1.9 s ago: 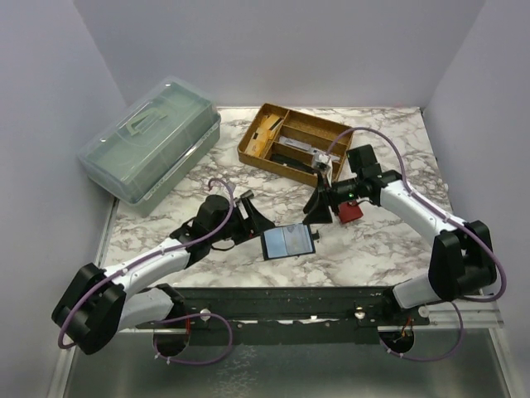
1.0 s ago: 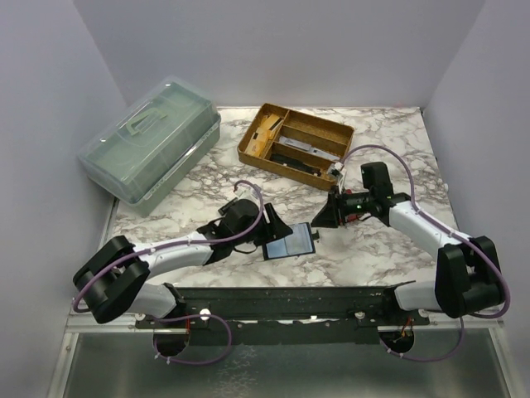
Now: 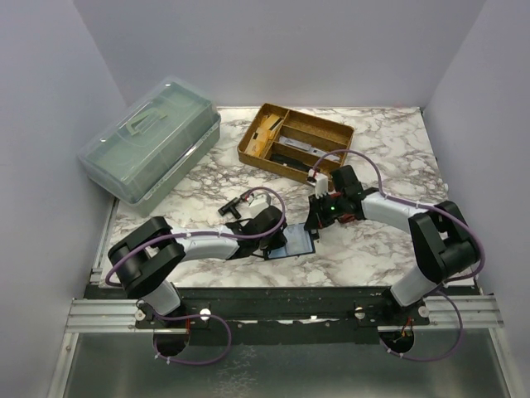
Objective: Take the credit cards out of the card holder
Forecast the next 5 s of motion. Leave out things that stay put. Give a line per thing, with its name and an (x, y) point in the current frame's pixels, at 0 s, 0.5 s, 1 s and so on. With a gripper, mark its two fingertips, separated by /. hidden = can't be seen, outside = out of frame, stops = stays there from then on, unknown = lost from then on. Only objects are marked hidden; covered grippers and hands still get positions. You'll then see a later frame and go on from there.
black card holder with blue sleeves: (288, 241) (288, 241) (287, 242) (277, 248) (277, 248) (277, 248) (276, 248) (274, 249) (268, 252) (263, 255) (263, 255)
left gripper: (287, 242)/(277, 248) (287, 242)/(277, 248) (287, 242)/(276, 248) (275, 245)/(260, 256) (272, 245)/(261, 253) (274, 243)/(263, 251) (274, 243)/(263, 251) (272, 244)/(260, 253) (268, 245)/(253, 258) (262, 241)/(247, 260) (258, 240)/(247, 256)
right gripper: (306, 231)/(304, 227) (303, 233)/(301, 229) (299, 238)/(296, 233) (287, 240)/(284, 237) (294, 238)/(291, 236) (295, 243)/(291, 240) (292, 243)/(289, 240) (287, 244)/(284, 240) (280, 245)/(276, 240) (271, 256)/(267, 253) (267, 258)/(263, 255)

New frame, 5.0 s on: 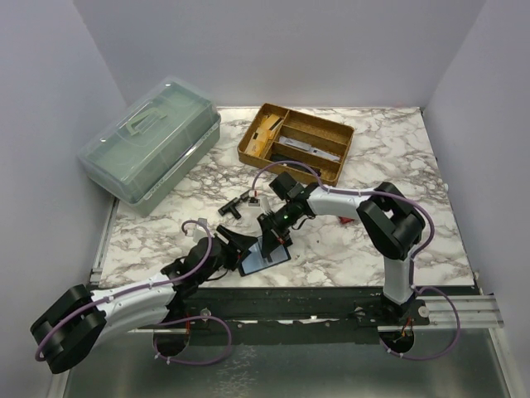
black card holder with blue sleeves: (263, 255) (263, 255) (261, 248) (261, 239) (267, 234) (270, 233) (271, 234) (260, 234) (255, 237) (262, 238) (264, 239)
grey credit card with black stripe: (275, 251) (275, 251) (272, 244) (274, 237) (279, 232) (281, 231) (281, 233) (281, 231) (285, 217) (312, 159) (324, 129)
left gripper: (258, 240)/(247, 256) (254, 247)/(247, 256) (255, 243)/(248, 249) (260, 236)/(254, 243) (267, 232)/(260, 239) (270, 231)/(264, 237) (271, 232)/(264, 238) (265, 229)/(258, 235) stops
right gripper: (267, 258)/(263, 255) (265, 260)/(261, 257) (278, 247)/(269, 244) (280, 239)/(275, 238) (281, 235)/(276, 235) (282, 235)/(277, 234) (280, 240)/(275, 238) (284, 238)/(281, 236) (291, 224)/(288, 222) (317, 166)/(313, 162) (330, 138)/(326, 134)

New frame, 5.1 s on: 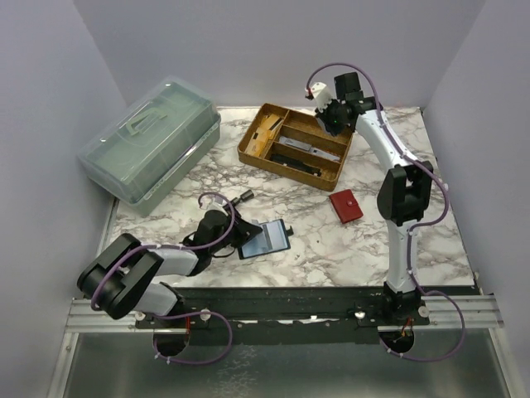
red card holder: (346, 206) (346, 206) (346, 206) (346, 206) (346, 206) (346, 206) (346, 207) (346, 207) (342, 210) (320, 225) (322, 227)
grey credit card with black stripe: (325, 125) hidden hidden (298, 145) stops
left gripper: (263, 229)/(256, 235) (257, 233)/(250, 238) (252, 231)/(246, 236) (247, 230)/(241, 235) (250, 223)/(240, 234) (261, 217)/(246, 232) (275, 210)/(260, 224) (282, 213)/(267, 226) (293, 215)/(277, 226) (314, 218)/(297, 230) (332, 213)/(313, 225)
right gripper: (332, 134)/(328, 130) (320, 142)/(316, 138) (315, 147)/(310, 144) (309, 150)/(303, 146) (314, 146)/(304, 143) (343, 175)/(334, 171) (356, 204)/(346, 200) (356, 204)/(348, 201) (353, 205)/(347, 203) (333, 213)/(329, 210) (335, 213)/(332, 210)

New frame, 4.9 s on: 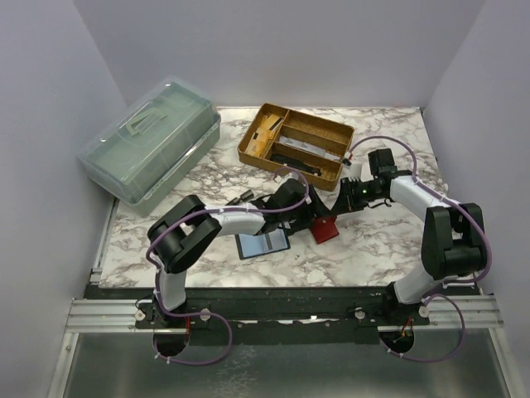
red card holder: (322, 227) (320, 226) (315, 225) (312, 225) (314, 225) (316, 225) (319, 224) (323, 224) stops
left gripper: (330, 216)/(311, 226) (328, 213)/(311, 225) (315, 220)/(304, 228) (305, 225)/(299, 230) (311, 224)/(303, 230) (316, 222)/(306, 229) (328, 217)/(316, 223) stops
right gripper: (335, 214)/(331, 211) (334, 211)/(332, 208) (332, 211)/(329, 208) (331, 210)/(327, 207) (339, 207)/(332, 203) (346, 204)/(336, 199) (347, 200)/(336, 195) (342, 210)/(333, 206) (340, 220)/(331, 215) stops

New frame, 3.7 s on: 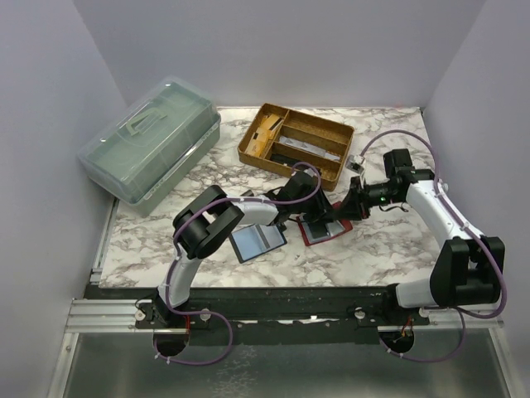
right gripper: (340, 219)/(331, 215) (340, 220)/(331, 215) (340, 221)/(332, 216) (340, 223)/(332, 216) (340, 224)/(332, 216) (340, 225)/(332, 217) (340, 226)/(332, 217) (340, 228)/(332, 218) stops

